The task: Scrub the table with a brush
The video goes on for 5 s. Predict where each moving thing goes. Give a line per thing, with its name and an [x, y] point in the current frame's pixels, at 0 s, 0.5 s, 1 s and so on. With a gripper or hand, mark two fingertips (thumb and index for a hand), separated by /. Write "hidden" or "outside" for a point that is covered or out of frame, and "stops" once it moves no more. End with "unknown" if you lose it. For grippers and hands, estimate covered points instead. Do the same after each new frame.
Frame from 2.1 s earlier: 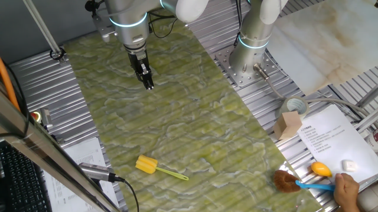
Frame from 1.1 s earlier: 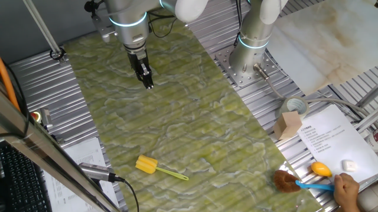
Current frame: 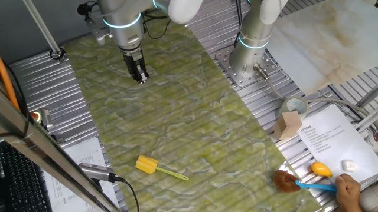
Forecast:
gripper: [140, 83]/[140, 83] [134, 91]/[134, 91] [137, 102]/[137, 102] [141, 116]/[141, 116] [140, 130]/[140, 130] [140, 131]/[140, 131] [140, 131]/[140, 131] [143, 135]/[143, 135] [152, 145]/[152, 145] [156, 146]/[152, 149] [162, 153]/[158, 157]

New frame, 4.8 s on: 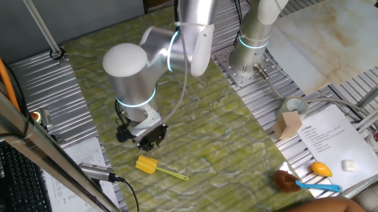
human hand: outside outside outside outside outside outside outside outside [214, 206]/[212, 200] [187, 186]/[184, 180] [185, 179]/[182, 174]
gripper: [157, 147]/[153, 150] [165, 156]/[161, 160] [170, 156]/[162, 164] [165, 152]/[158, 158] [163, 154]/[159, 158] [164, 154]/[160, 158] [167, 157]/[164, 161] [168, 162]/[164, 166] [170, 165]/[167, 169] [170, 164]/[167, 168] [172, 165]/[168, 171]

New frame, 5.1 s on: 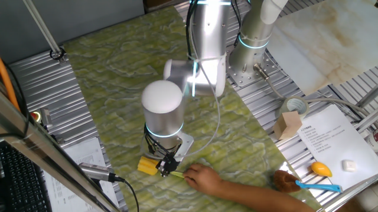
yellow sponge brush with green handle: [164, 170] [168, 168] [172, 166] [175, 165] [179, 165] [183, 165] [185, 165] [183, 164] [179, 161] stops
human hand: [185, 178]/[183, 174] [189, 176]/[187, 172] [193, 174]/[192, 169] [196, 172]/[195, 168] [200, 171]/[199, 166] [204, 169]/[202, 166] [206, 169]/[205, 165] [204, 169]/[203, 165] [200, 170]/[198, 166] stops
gripper: [174, 164]/[169, 172] [178, 166]/[172, 174] [179, 166]/[174, 175] [181, 164]/[176, 173] [183, 163]/[179, 172] [184, 164]/[182, 168] [185, 164]/[183, 168] [189, 163]/[186, 167] [189, 164]/[188, 166] [188, 165]/[188, 165] [190, 160]/[186, 168]

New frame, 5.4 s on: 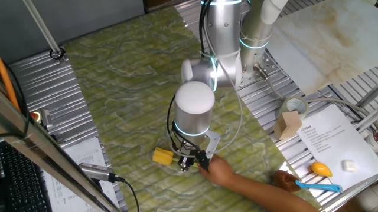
yellow sponge brush with green handle: [179, 161] [179, 158] [178, 155] [177, 150] [175, 144] [174, 140] [176, 139] [176, 139] [176, 140] [178, 142] [180, 145]
human hand: [200, 170]/[199, 165] [204, 173]/[203, 167] [209, 177]/[208, 170] [220, 189]/[218, 183] [232, 203]/[230, 199] [240, 211]/[237, 208] stops
gripper: [191, 159]/[187, 168] [190, 161]/[187, 166] [187, 160]/[186, 162] [183, 152]/[182, 154] [181, 149]/[180, 150] [180, 146]/[178, 147] [179, 147]/[177, 148] [179, 147]/[177, 148] [179, 148]/[177, 148] [181, 150]/[179, 150] [183, 153]/[181, 153]

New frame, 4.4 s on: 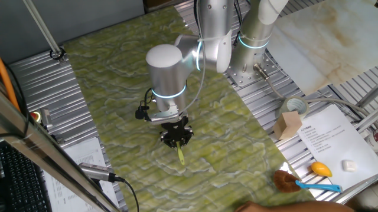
yellow sponge brush with green handle: [177, 141] [179, 145] [182, 148] [184, 150] [181, 146] [177, 138] [175, 136] [174, 135] [175, 136] [178, 136] [180, 139]
gripper: [180, 149]/[178, 149] [183, 152]/[180, 153] [186, 156]/[183, 156] [187, 157]/[184, 158] [183, 153]/[180, 154] [178, 145]/[176, 146] [178, 143]/[176, 144] [177, 143]/[175, 144] [178, 142]/[176, 143] [180, 143]/[178, 144] [182, 146]/[180, 146]

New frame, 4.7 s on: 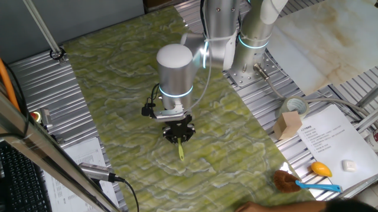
yellow sponge brush with green handle: [178, 137] [182, 140] [185, 144] [188, 146] [187, 146] [187, 147] [187, 147] [187, 147] [187, 146] [187, 145] [184, 143]
gripper: [181, 145]/[179, 145] [184, 147]/[182, 147] [187, 151]/[184, 151] [189, 154]/[187, 154] [189, 154]/[186, 154] [188, 154]/[186, 154] [188, 154]/[185, 154] [188, 154]/[186, 154] [189, 155]/[186, 155] [188, 153]/[186, 153] [185, 150]/[182, 151]

